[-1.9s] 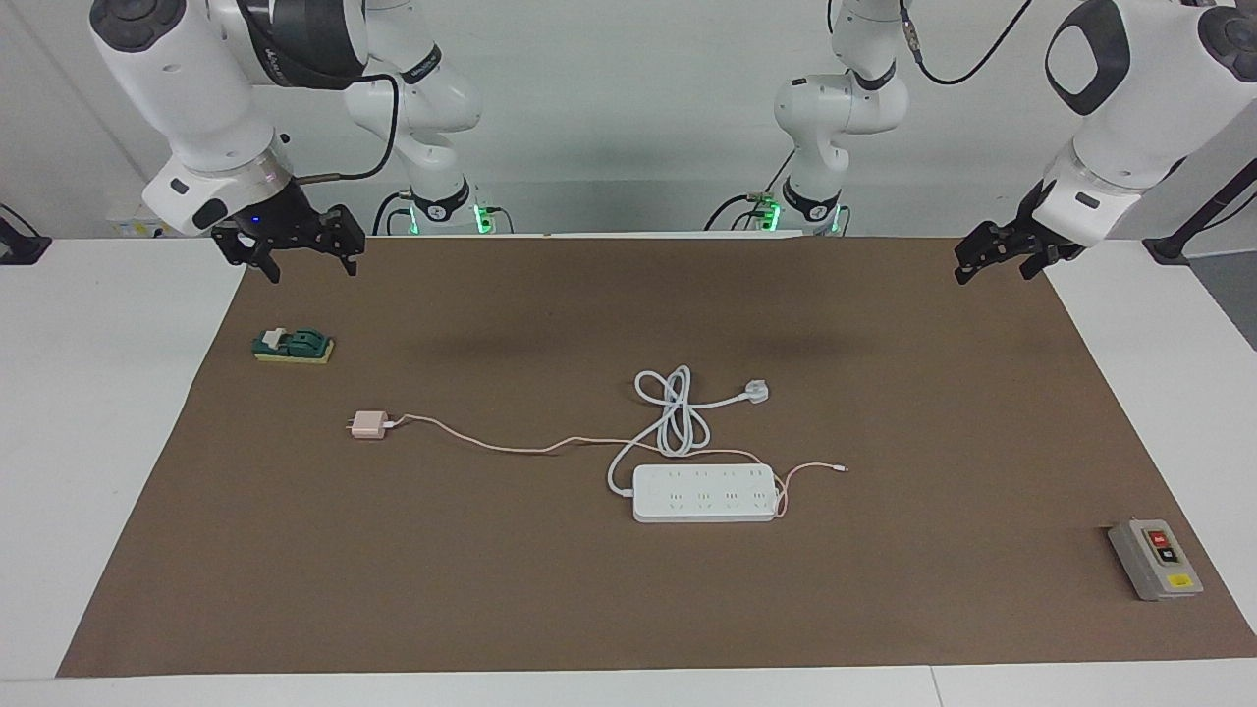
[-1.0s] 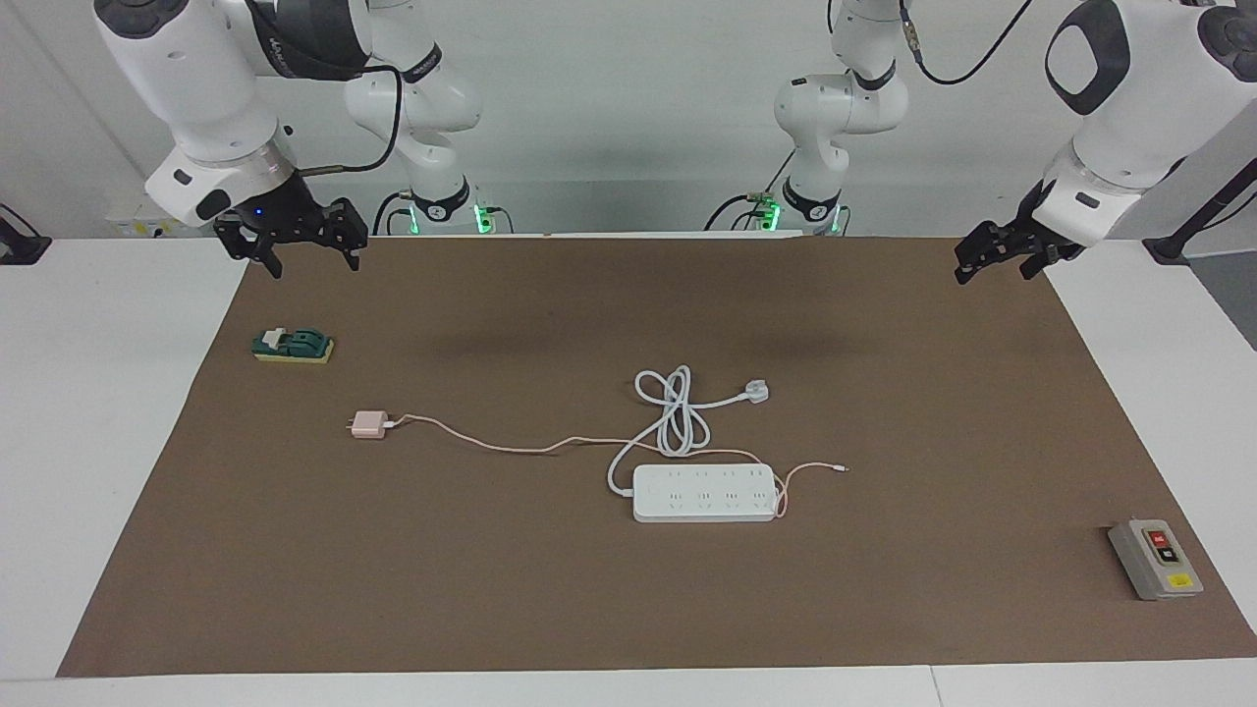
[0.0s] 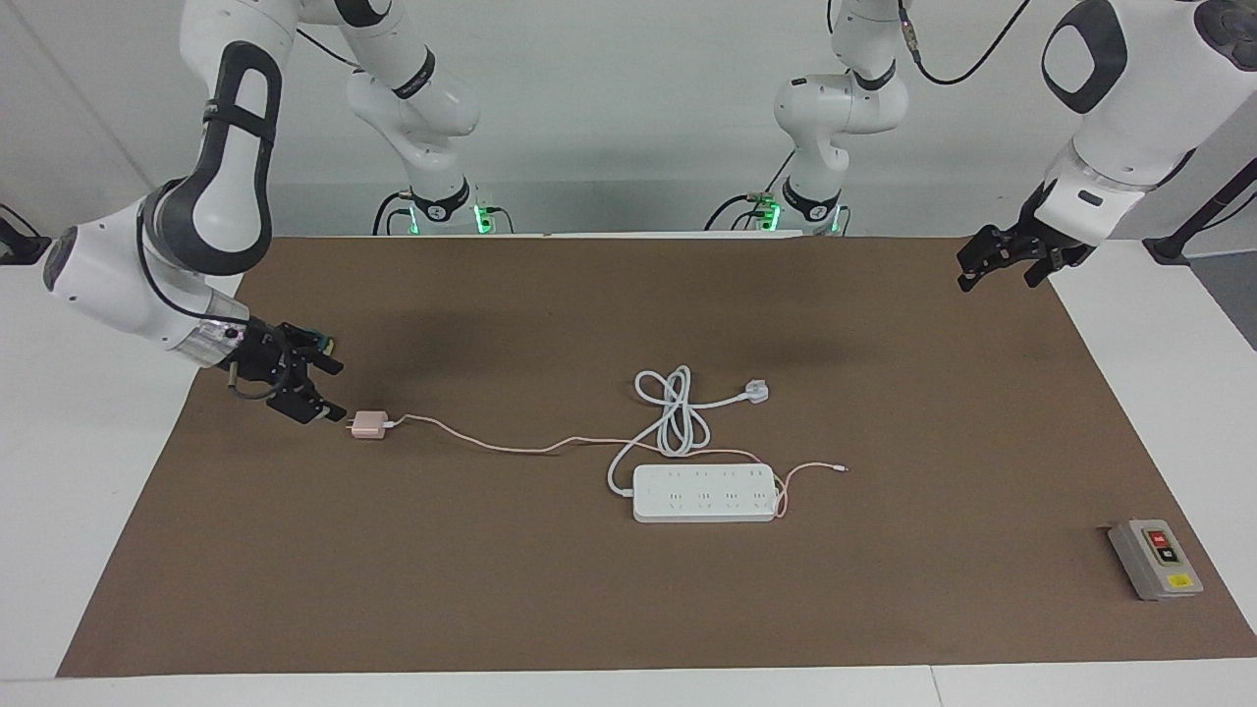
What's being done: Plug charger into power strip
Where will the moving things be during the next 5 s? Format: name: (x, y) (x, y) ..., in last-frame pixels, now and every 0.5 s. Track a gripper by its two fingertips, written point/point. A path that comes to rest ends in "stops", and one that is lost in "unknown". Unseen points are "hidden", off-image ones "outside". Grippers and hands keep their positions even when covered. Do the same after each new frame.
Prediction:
pink charger with cable: (369, 424) (369, 424) (369, 424) (369, 424) (371, 421) (400, 419) (514, 397) (645, 373) (714, 354) (723, 348) (722, 348)
robot's left gripper: (967, 284)/(1028, 280) (964, 287)/(1026, 283) (952, 287)/(1015, 285) (941, 287)/(1005, 286) (938, 286)/(1002, 286) (924, 286)/(972, 301) (912, 328)/(929, 351) (866, 341)/(861, 366) (812, 335)/(803, 369) (773, 333)/(769, 372) (752, 321)/(745, 360)
robot's right gripper: (337, 370)/(341, 412) (353, 396)/(347, 441) (367, 396)/(363, 442) (372, 398)/(369, 440) (377, 411)/(375, 434) (393, 413)/(392, 437) (517, 386)/(520, 414) (665, 363)/(671, 390) (718, 344)/(726, 370) stops

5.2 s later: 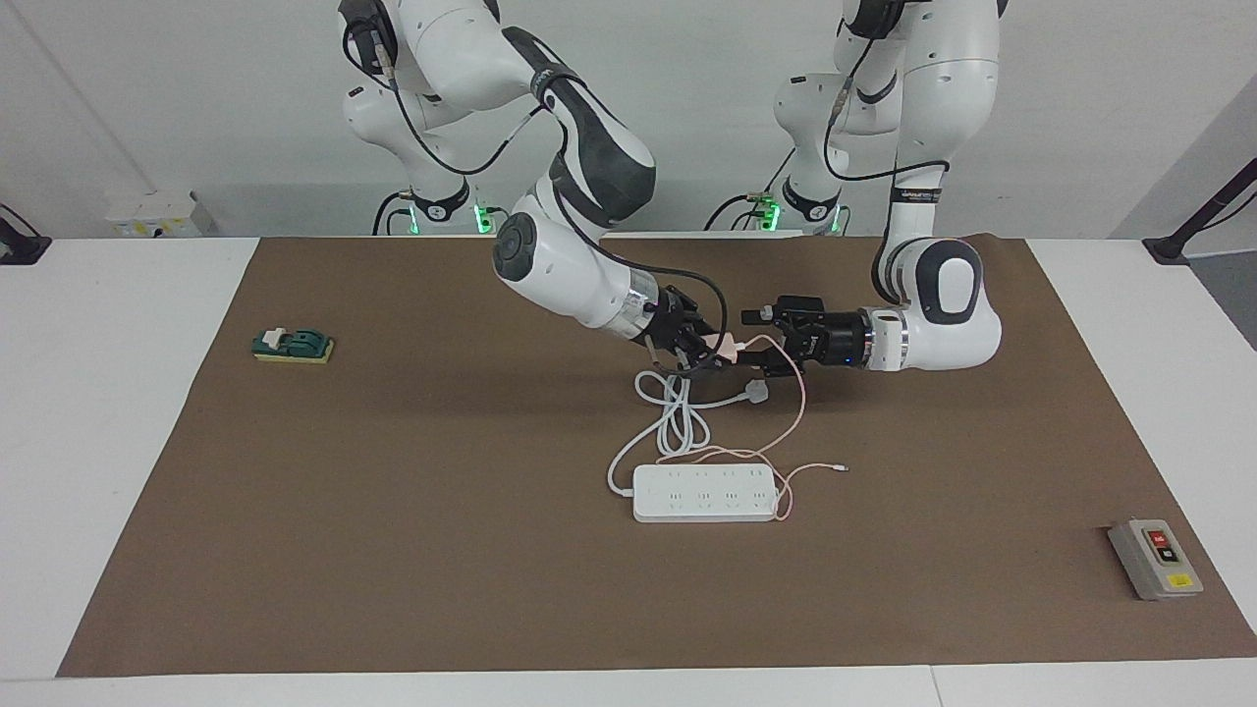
pink charger with cable: (721, 348) (721, 348) (721, 350) (734, 353) (784, 360) (933, 369) (947, 403) (944, 477) (831, 472) (773, 434) (756, 428)
robot's left gripper: (740, 320)/(732, 358) (724, 322)/(717, 360) (716, 338)/(713, 356) (716, 342)/(714, 353) (770, 349)/(771, 362) (922, 355)/(930, 369) (1004, 415)/(1021, 429) (911, 477)/(928, 493) (822, 457)/(833, 472) (770, 426)/(779, 441) (734, 408)/(744, 422)
robot's right gripper: (713, 340)/(722, 365) (713, 340)/(722, 366) (713, 341)/(722, 366) (713, 337)/(724, 369) (703, 331)/(717, 382) (583, 357)/(590, 413) (426, 356)/(476, 377) (328, 347)/(404, 341) (285, 272)/(360, 265) (296, 268)/(368, 264) (300, 268)/(372, 263)

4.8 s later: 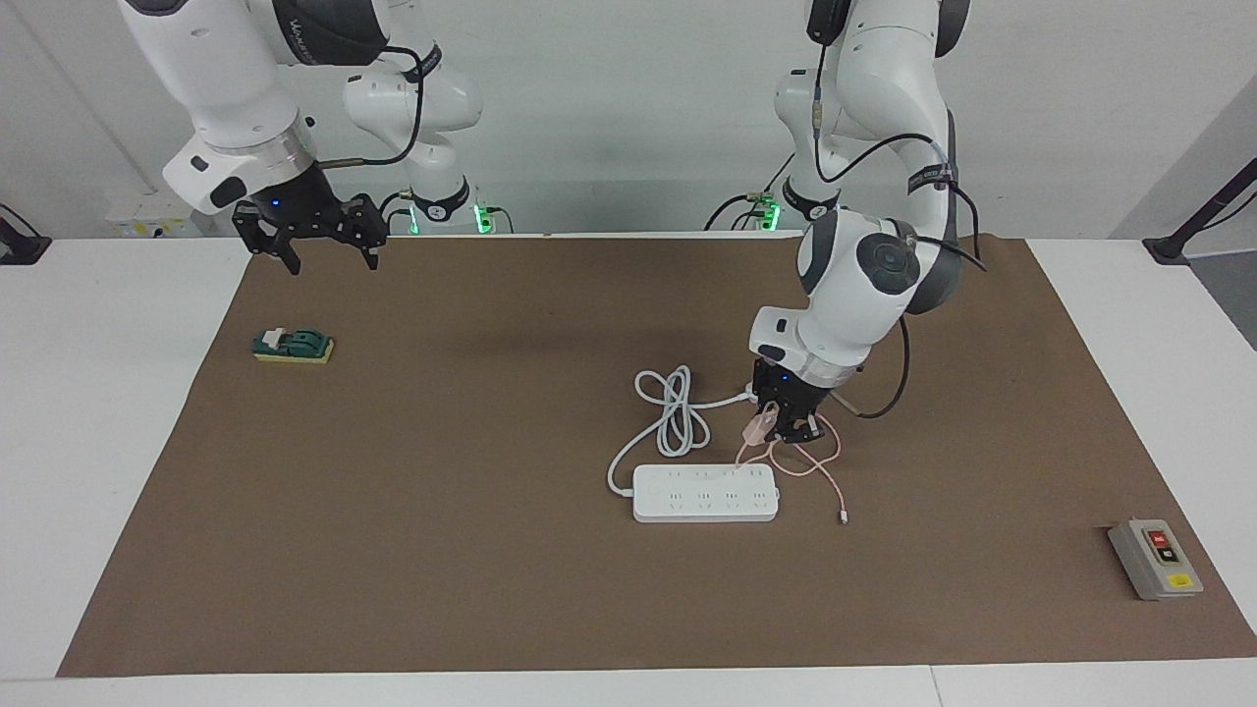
pink charger with cable: (758, 428) (752, 426) (759, 444) (762, 456) stops
robot's left gripper: (738, 411)/(748, 425) (752, 421)/(763, 434) (767, 444)/(776, 457) (768, 452)/(775, 466) (763, 447)/(769, 461) (763, 445)/(771, 458) (764, 448)/(773, 461) (768, 453)/(776, 466) (766, 465)/(774, 479) (762, 460)/(770, 474) (758, 450)/(766, 464)

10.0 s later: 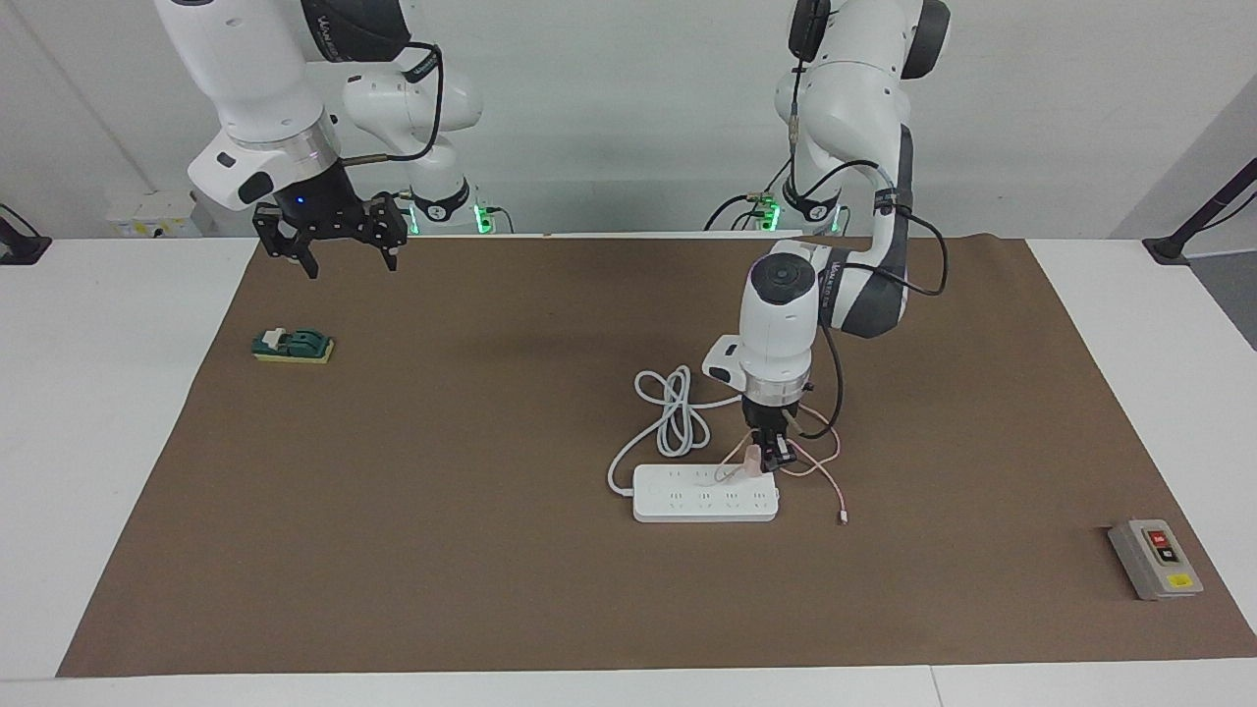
robot's left gripper: (760, 454)/(767, 467) (760, 453)/(767, 467) (761, 453)/(767, 468) (761, 453)/(766, 468) (761, 455)/(765, 470) (762, 458)/(765, 474) (763, 460)/(765, 476) (762, 461)/(764, 477) (762, 461)/(763, 477) (754, 441)/(759, 492) (780, 406)/(798, 460)

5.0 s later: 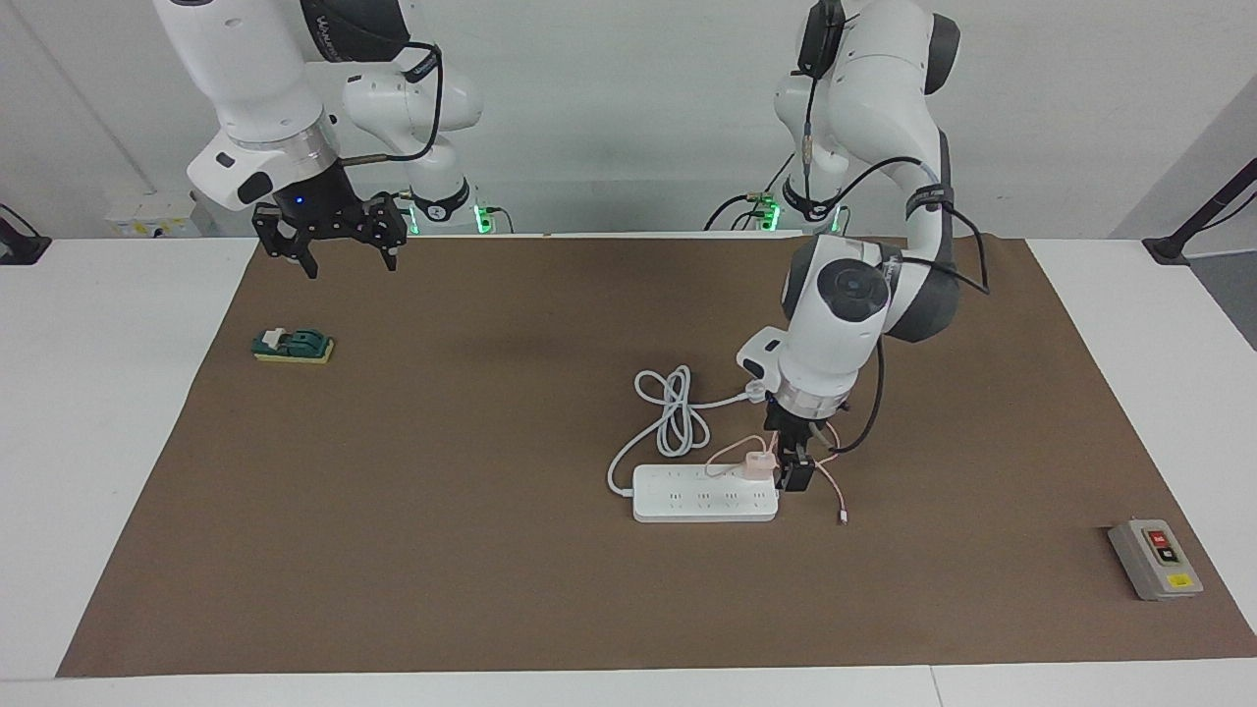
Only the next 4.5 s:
robot's left gripper: (782, 399)/(802, 453) (892, 318)/(946, 364) (943, 287)/(1014, 300) (956, 275)/(1021, 271) (968, 272)/(1031, 266) (972, 271)/(1034, 263) (973, 259)/(1032, 251) (969, 268)/(1028, 260) stops

